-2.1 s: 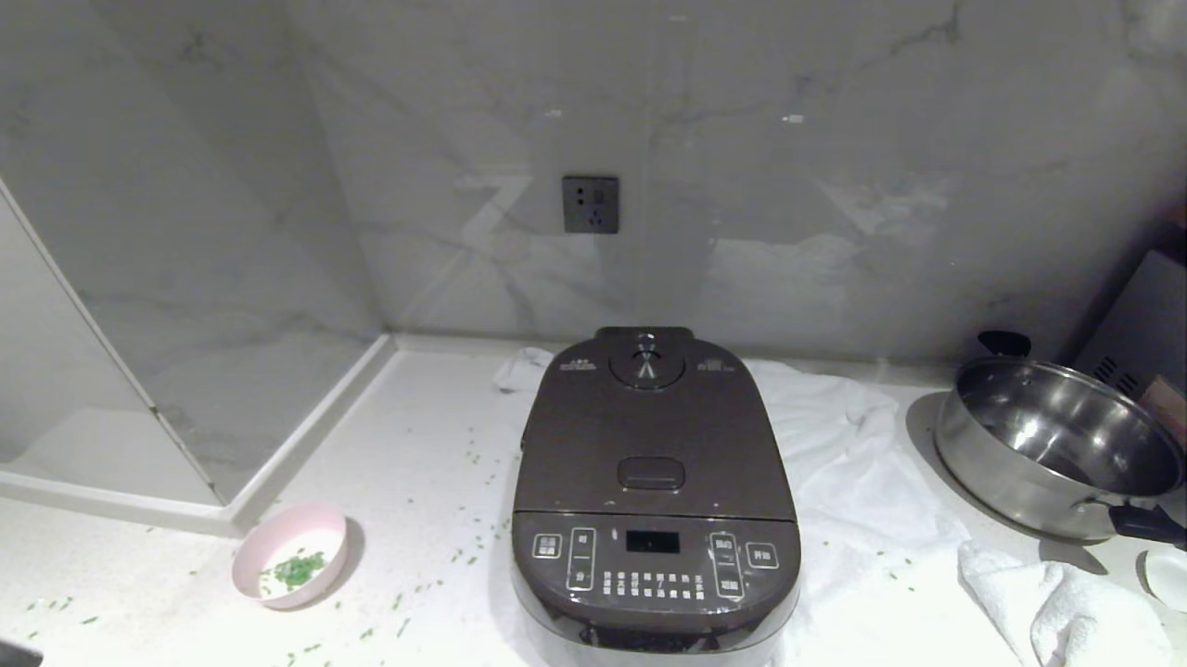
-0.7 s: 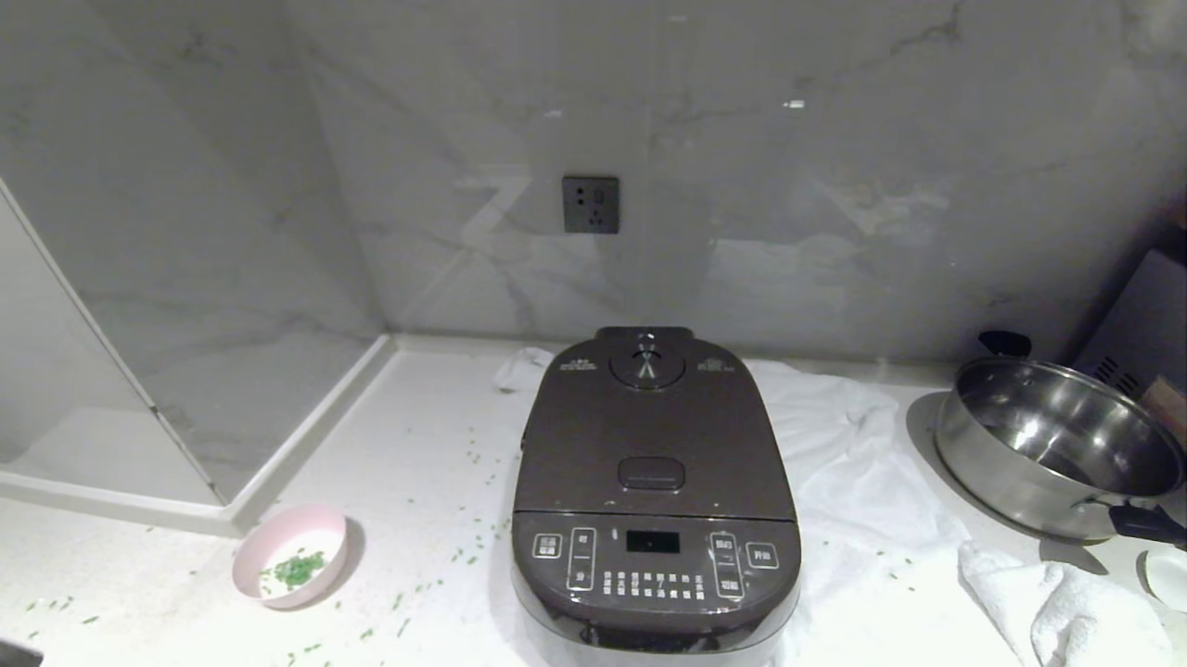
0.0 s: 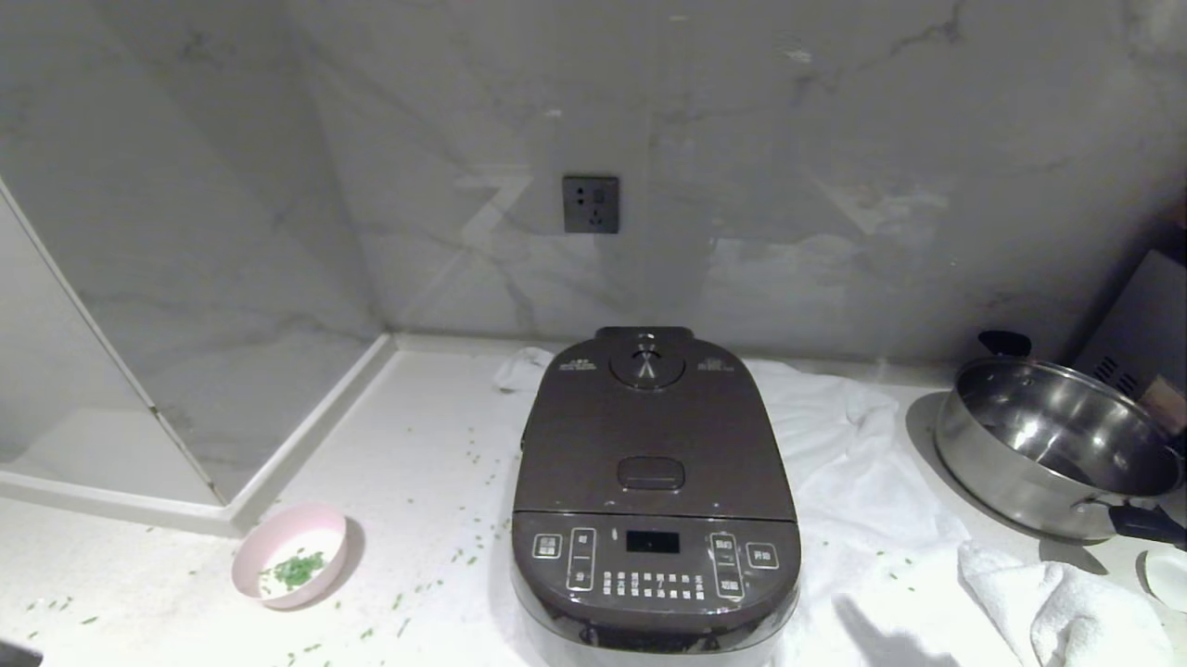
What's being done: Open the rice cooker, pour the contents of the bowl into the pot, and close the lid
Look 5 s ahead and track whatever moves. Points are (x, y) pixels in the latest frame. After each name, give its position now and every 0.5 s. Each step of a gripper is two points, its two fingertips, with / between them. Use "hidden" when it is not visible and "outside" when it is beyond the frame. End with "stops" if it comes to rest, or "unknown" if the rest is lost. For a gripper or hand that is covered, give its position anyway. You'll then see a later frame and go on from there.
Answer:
dark brown rice cooker lid: (653, 426) (653, 426) (653, 426) (653, 426) (653, 426) (653, 426) (653, 426) (653, 414) (653, 372) (653, 313) (653, 261)
robot's right gripper: (1173, 443)/(1174, 443) (888, 414)/(889, 413) (700, 421)/(701, 421) (623, 482)/(625, 482) (642, 485)/(643, 485) (654, 472)/(655, 472) (655, 483)/(656, 483) (654, 473)/(656, 472) (653, 398)/(654, 398) (749, 305)/(750, 305) (1102, 247)/(1103, 246)

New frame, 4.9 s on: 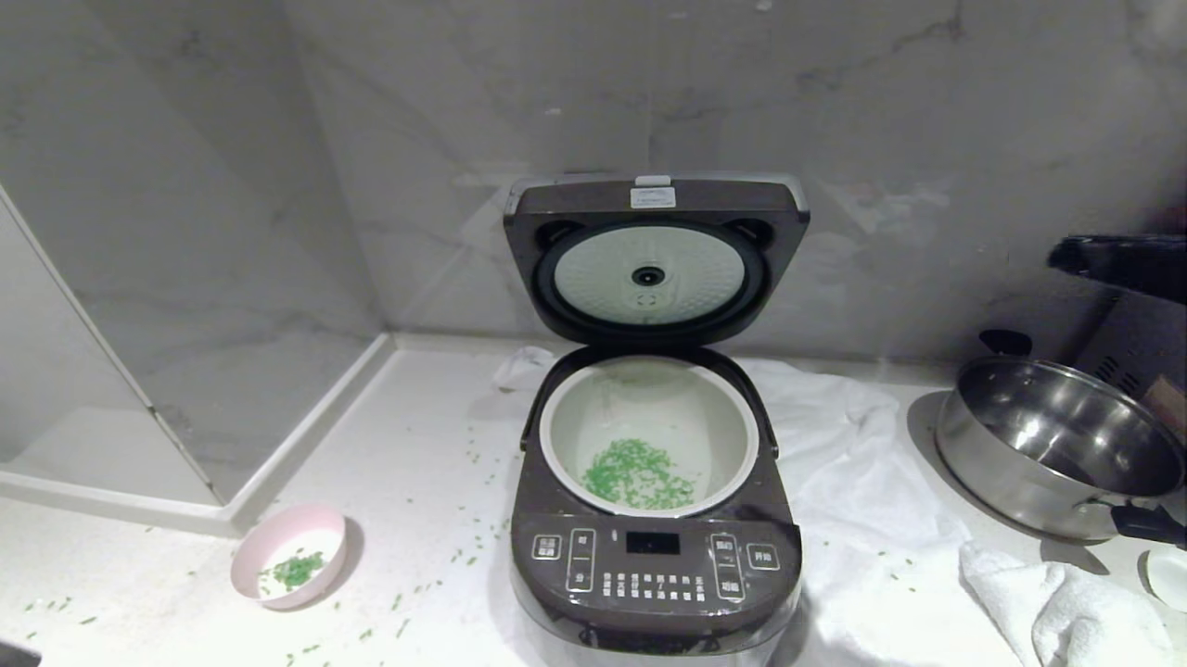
dark brown rice cooker lid: (653, 261) (653, 261) (653, 261) (653, 261) (653, 261) (653, 261) (653, 261) (652, 260) (643, 241) (639, 230) (672, 233)
robot's right gripper: (1046, 255)/(1047, 254) outside outside outside outside outside outside outside outside stops

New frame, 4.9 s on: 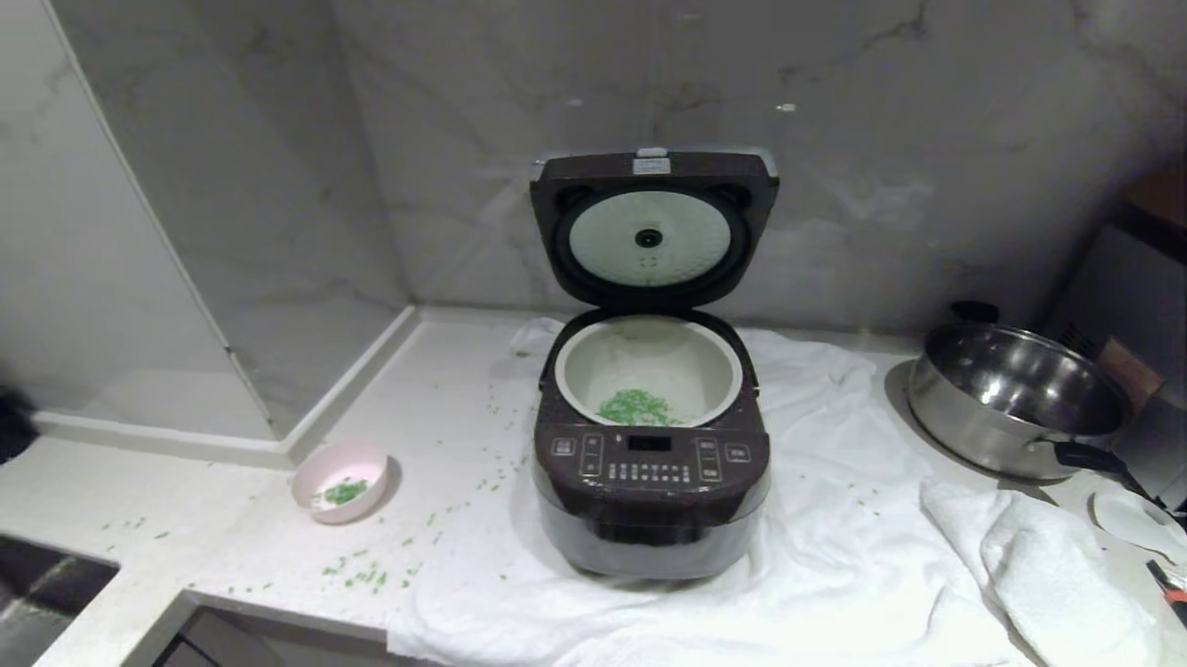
dark brown rice cooker lid: (651, 230) (810, 252) (970, 275) (1120, 299) (1144, 339) (1149, 347) stops
chrome faucet handle: hidden hidden hidden (248, 383) (234, 411) (228, 418) stops
robot's left gripper: outside outside outside outside outside outside outside outside (112, 447)/(116, 445) (172, 437)/(175, 435) (154, 450)/(209, 415)

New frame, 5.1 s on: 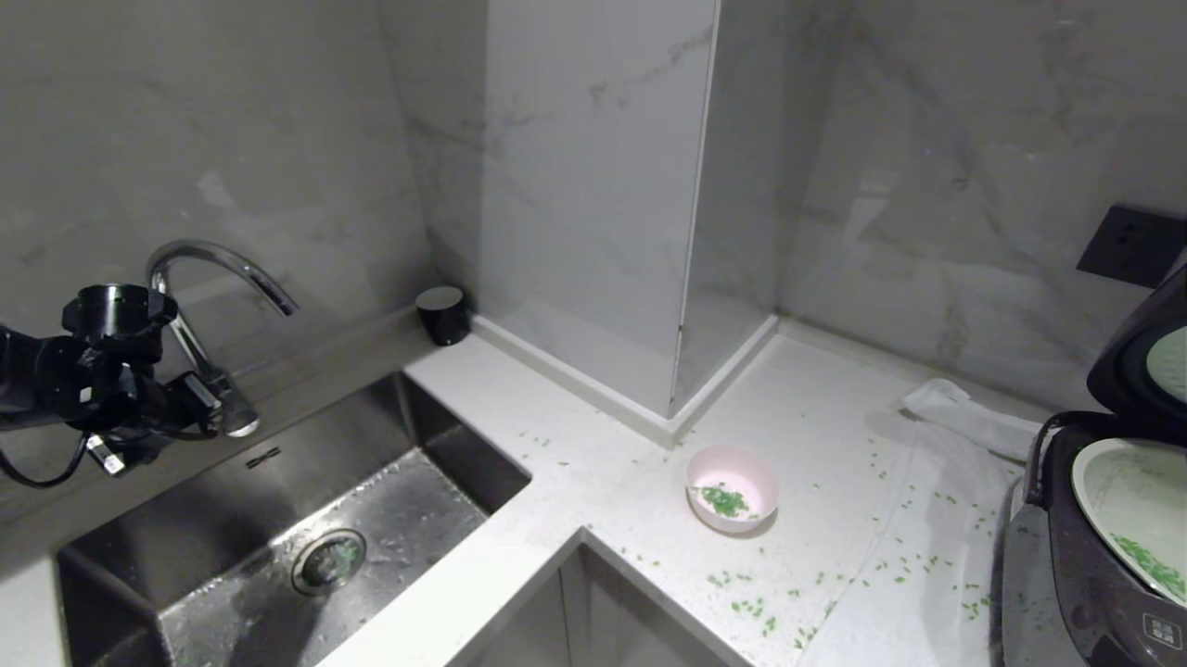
robot's left gripper: (155, 449)/(212, 411) (151, 439)/(217, 390) (149, 441)/(217, 389) (172, 428)/(200, 405) (177, 420)/(182, 416) (178, 423)/(182, 420) (178, 430)/(182, 427) (179, 435)/(183, 432) stops

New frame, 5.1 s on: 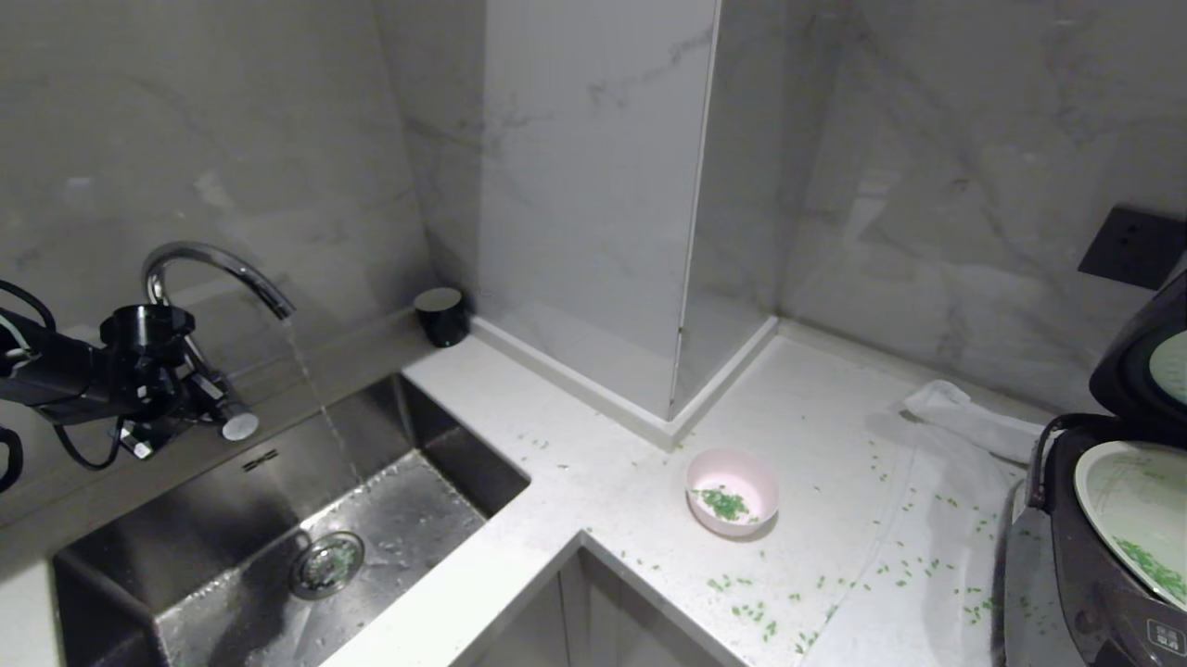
robot's left gripper: (181, 440)/(186, 436) (180, 441)/(185, 438) (180, 441)/(184, 438) (180, 442)/(185, 439) (182, 439)/(186, 436) (174, 446)/(195, 431) (156, 455)/(210, 417) (150, 460)/(216, 412) (175, 436)/(192, 423) stops

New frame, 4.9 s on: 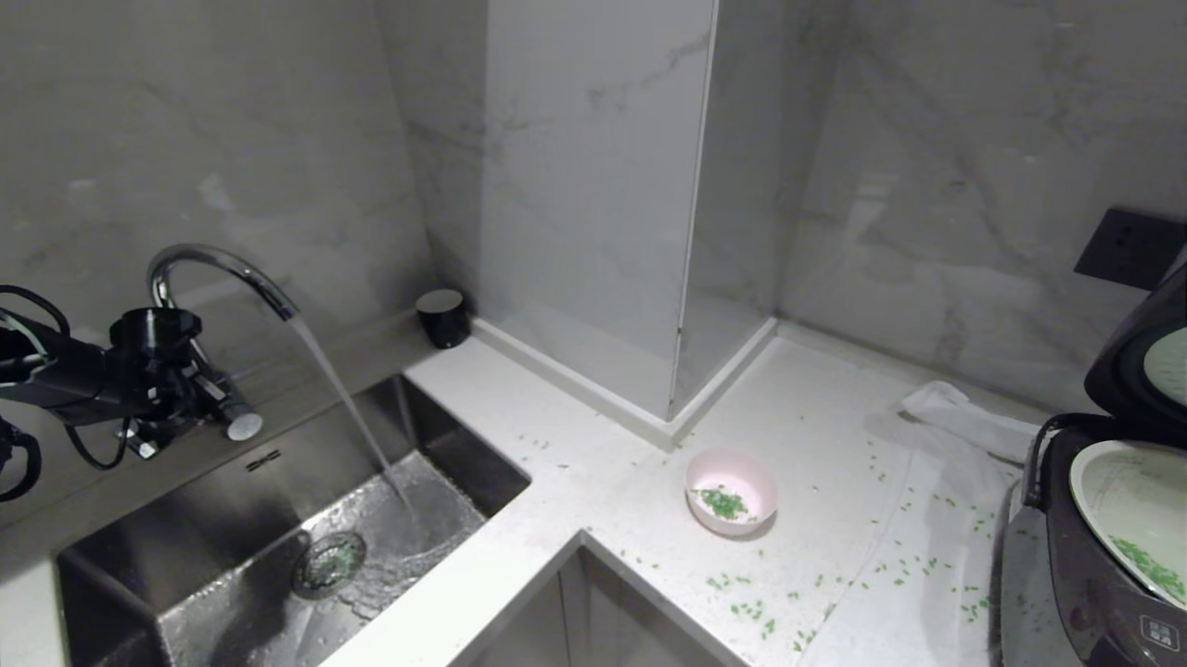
robot's left gripper: (174, 438)/(185, 430) (175, 439)/(186, 431) (175, 441)/(186, 433) (175, 440)/(186, 432) (172, 441)/(183, 433) (171, 442)/(185, 432) (153, 456)/(203, 421) (151, 428)/(215, 379) (194, 447)/(270, 391) (223, 490)/(273, 469) (302, 462)/(305, 462)

